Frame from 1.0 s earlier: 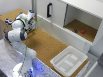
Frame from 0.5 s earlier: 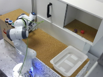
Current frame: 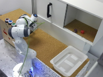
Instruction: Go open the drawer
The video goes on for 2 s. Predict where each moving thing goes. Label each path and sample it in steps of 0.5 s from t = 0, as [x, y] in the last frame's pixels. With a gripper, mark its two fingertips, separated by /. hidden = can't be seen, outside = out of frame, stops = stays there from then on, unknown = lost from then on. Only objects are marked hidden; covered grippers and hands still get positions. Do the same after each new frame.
gripper: [31, 30]/[28, 27] [30, 29]/[29, 28] [30, 29]/[29, 28] [32, 30]/[31, 29] [35, 32]/[34, 31]

